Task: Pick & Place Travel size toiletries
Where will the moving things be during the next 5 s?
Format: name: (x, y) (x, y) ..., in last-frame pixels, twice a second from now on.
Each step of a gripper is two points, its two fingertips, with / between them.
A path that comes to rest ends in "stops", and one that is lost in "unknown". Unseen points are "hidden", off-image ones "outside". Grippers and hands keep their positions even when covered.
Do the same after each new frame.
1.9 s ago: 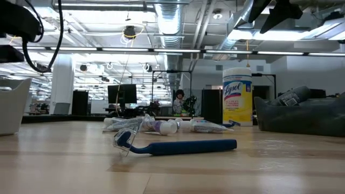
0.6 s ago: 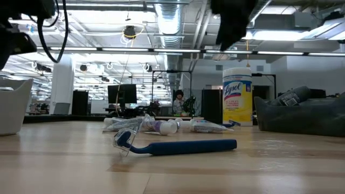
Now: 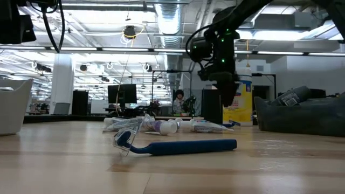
blue disposable razor: (227, 124) (227, 124) (228, 125) (228, 116) (211, 67) (201, 38) hidden hidden hidden hidden (61, 22)
robot's left gripper: (19, 43)/(9, 22) (21, 38)/(10, 16) (24, 35)/(14, 12) (37, 36)/(30, 16) (67, 35)/(65, 18) (103, 5)/outside outside outside outside outside (94, 25)/(94, 22)
robot's right gripper: (225, 105)/(228, 104) (218, 113)/(212, 110) (223, 131)/(217, 129) (218, 127)/(218, 127) (196, 71)/(196, 71) (188, 3)/(188, 3) outside outside outside outside outside

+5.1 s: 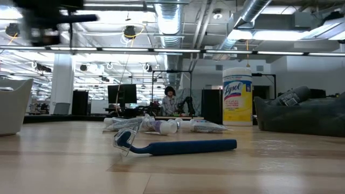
blue disposable razor: (175, 145) (175, 145) (175, 145) (175, 145) (175, 145) (175, 145) (175, 145) (175, 145) (175, 145) (169, 144) (162, 142)
robot's left gripper: (61, 28)/(61, 25) outside outside outside outside outside outside (186, 28)/(191, 8) (220, 86)/(235, 76) (208, 143)/(221, 144) (178, 168)/(180, 169)

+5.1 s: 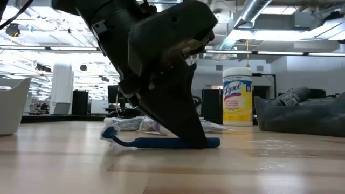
blue disposable razor: (160, 141) (111, 30) hidden hidden hidden hidden hidden hidden hidden hidden hidden
wrapped white toothpaste tube: (204, 126) (204, 126) (204, 126) (204, 126) (204, 126) (204, 126) (204, 126) (204, 126) (203, 125) (213, 82) hidden
robot's left gripper: (179, 164)/(180, 165) (145, 43)/(146, 42) (4, 40)/(3, 38) outside outside outside outside outside outside (44, 21)/(44, 21) (47, 37)/(47, 37)
robot's right gripper: outside outside outside outside outside outside (205, 65)/(204, 71) (194, 119)/(192, 118) (192, 132)/(191, 131) (196, 94)/(196, 94) (259, 25)/(258, 26)

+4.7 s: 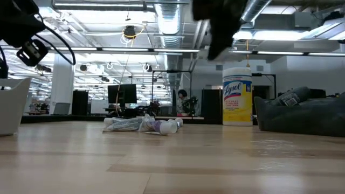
robot's left gripper: (45, 28)/(45, 28) (50, 38)/(50, 38) (52, 39)/(52, 39) (52, 39)/(52, 39) (52, 38)/(52, 38) (52, 36)/(52, 36) (53, 35)/(53, 35) stops
robot's right gripper: (209, 61)/(209, 61) (311, 10)/(311, 11) outside outside outside outside outside outside outside outside/(342, 8) outside/(188, 9)

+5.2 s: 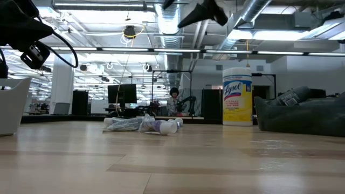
wrapped white toothpaste tube: (170, 124) (170, 124) (170, 124) (170, 124) (173, 123) (177, 122) (186, 94) (273, 45) hidden hidden hidden
robot's left gripper: (53, 32)/(53, 32) (55, 31)/(55, 31) (64, 18)/(64, 18) stops
robot's right gripper: (164, 7)/(178, 24) (175, 27)/(190, 40) (183, 52)/(200, 61) (165, 96)/(184, 102) (164, 122)/(183, 127) (175, 125)/(176, 125) (180, 101)/(181, 101) (247, 48)/(248, 48) outside outside outside

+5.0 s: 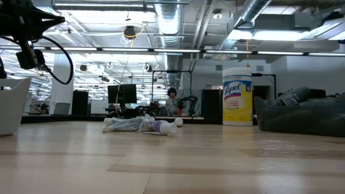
wrapped purple and white tube: (158, 126) (158, 126) (158, 126) (158, 126) (156, 127) (160, 125) (204, 76) hidden hidden hidden hidden
robot's right gripper: outside outside outside (162, 84)/(181, 95) (138, 125)/(157, 127) (153, 132)/(157, 132) (186, 89)/(188, 90) outside outside outside outside

